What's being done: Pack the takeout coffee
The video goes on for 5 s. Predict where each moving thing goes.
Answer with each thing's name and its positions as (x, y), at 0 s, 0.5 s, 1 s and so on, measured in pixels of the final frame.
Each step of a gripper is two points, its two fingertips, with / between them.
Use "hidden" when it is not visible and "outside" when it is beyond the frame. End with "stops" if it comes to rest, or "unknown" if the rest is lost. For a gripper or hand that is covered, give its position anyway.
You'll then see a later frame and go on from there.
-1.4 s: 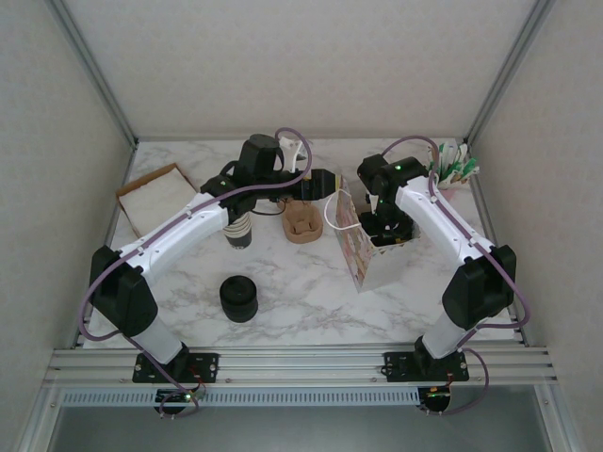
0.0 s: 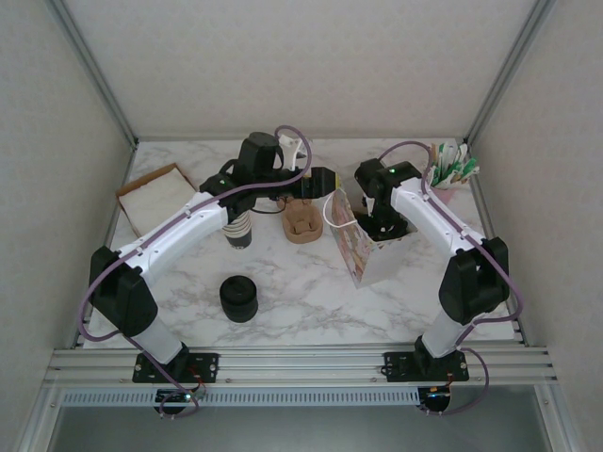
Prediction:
robot's right gripper: (365, 246)/(389, 244) (364, 247)/(389, 245) (363, 247)/(391, 245) (362, 243)/(393, 241) (362, 242)/(395, 239) (362, 242)/(396, 239) (363, 237)/(398, 234) (364, 235)/(400, 232) (367, 230)/(403, 226) (370, 223)/(405, 221) (374, 219)/(410, 216)

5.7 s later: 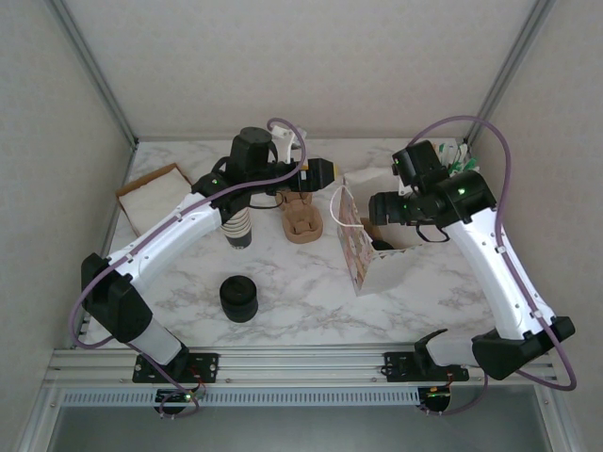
patterned paper bag: (378, 232) (378, 232) (378, 232) (378, 232) (378, 232) (378, 232) (378, 232) (377, 230) (374, 225) (373, 219) (372, 218)
coffee cup with black lid: (379, 250) (379, 250) (379, 250) (379, 250) (379, 250) (379, 250) (379, 250) (377, 248) (374, 243) (370, 237) hidden
robot's left gripper: (313, 171)/(336, 171) (312, 169)/(335, 169) (302, 166)/(326, 167) (276, 178)/(301, 180) (253, 200)/(278, 200) (252, 209)/(279, 207) (231, 185)/(261, 178) (211, 177)/(240, 166) (217, 178)/(245, 167) (232, 179)/(259, 170) (262, 173)/(290, 168)
robot's right gripper: (379, 212)/(415, 211) (387, 206)/(420, 206) (389, 215)/(425, 216) (390, 239)/(424, 241) (393, 267)/(424, 270) (386, 275)/(415, 278) (376, 278)/(399, 277) (366, 268)/(386, 267) (356, 257)/(376, 257) (352, 251)/(373, 251) (361, 259)/(389, 259)

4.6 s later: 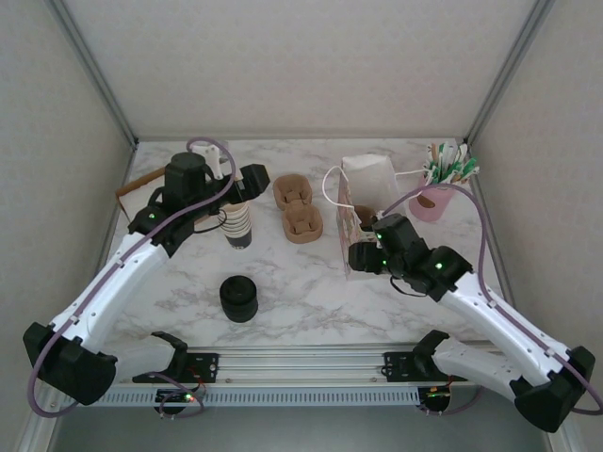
robot's left gripper: (238, 179)/(265, 171) (267, 170)/(294, 166) (286, 162)/(314, 161) (292, 165)/(317, 167) (301, 167)/(329, 169) (292, 150)/(319, 149) (291, 144)/(315, 140) stops
robot's right gripper: (354, 253)/(377, 253) (362, 256)/(391, 255) (358, 232)/(395, 231) (387, 197)/(429, 202) (418, 171)/(458, 186) (438, 167)/(456, 176) (433, 153)/(443, 157) (433, 144)/(442, 146) (432, 146)/(440, 147) stops

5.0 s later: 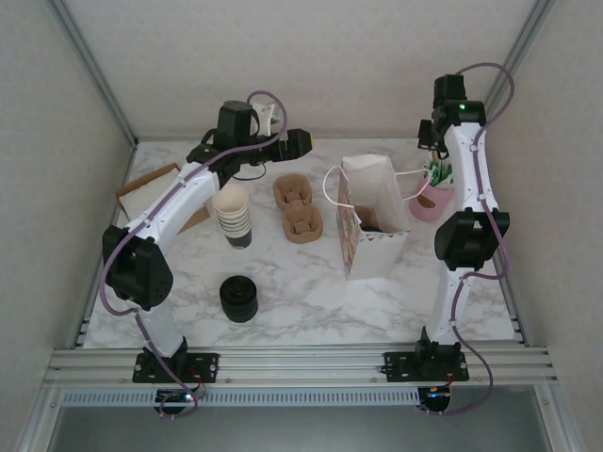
brown wrapped straw: (430, 175) (430, 173) (432, 169) (439, 162) (450, 149) (463, 132) (456, 123) (417, 128) (396, 149) (378, 173) (364, 185)
robot's left gripper: (288, 146)/(311, 142) (288, 146)/(312, 142) (298, 142)/(321, 141) (310, 141)/(334, 142) (316, 144)/(339, 146) (310, 133)/(334, 138) (299, 139)/(324, 146) (286, 147)/(312, 153) (281, 151)/(309, 157) stops
robot's right gripper: (435, 145)/(437, 145) (439, 145)/(439, 145) (451, 137)/(451, 137) (467, 124)/(467, 124) (484, 111)/(484, 111) (505, 112)/(505, 112) (492, 118)/(492, 118) (458, 120)/(458, 120) (427, 130)/(427, 130) (395, 147)/(395, 147) (371, 160)/(371, 160)

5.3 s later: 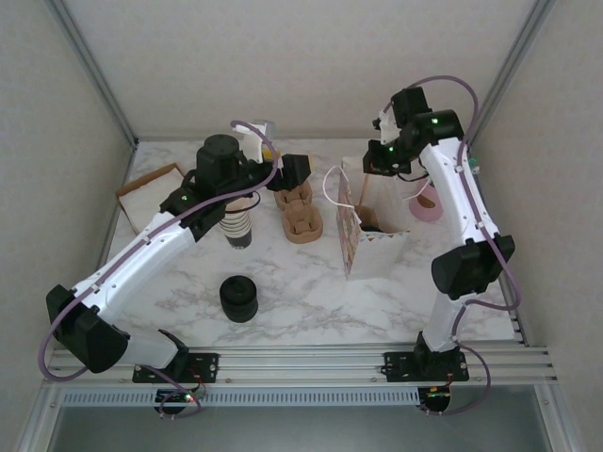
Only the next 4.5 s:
robot's left gripper: (280, 153)/(309, 158) (275, 150)/(304, 154) (265, 147)/(294, 147) (241, 150)/(271, 145) (184, 163)/(214, 146) (162, 184)/(187, 166) (143, 198)/(161, 186) (150, 204)/(167, 194) (156, 208)/(171, 201) (160, 206)/(169, 201)
robot's right gripper: (367, 171)/(369, 171) (366, 168)/(377, 169) (364, 165)/(390, 167) (343, 174)/(376, 169) (289, 202)/(317, 188) (267, 192)/(298, 178) (270, 188)/(303, 174) (269, 190)/(300, 175) (266, 192)/(297, 178) (263, 194)/(293, 180)

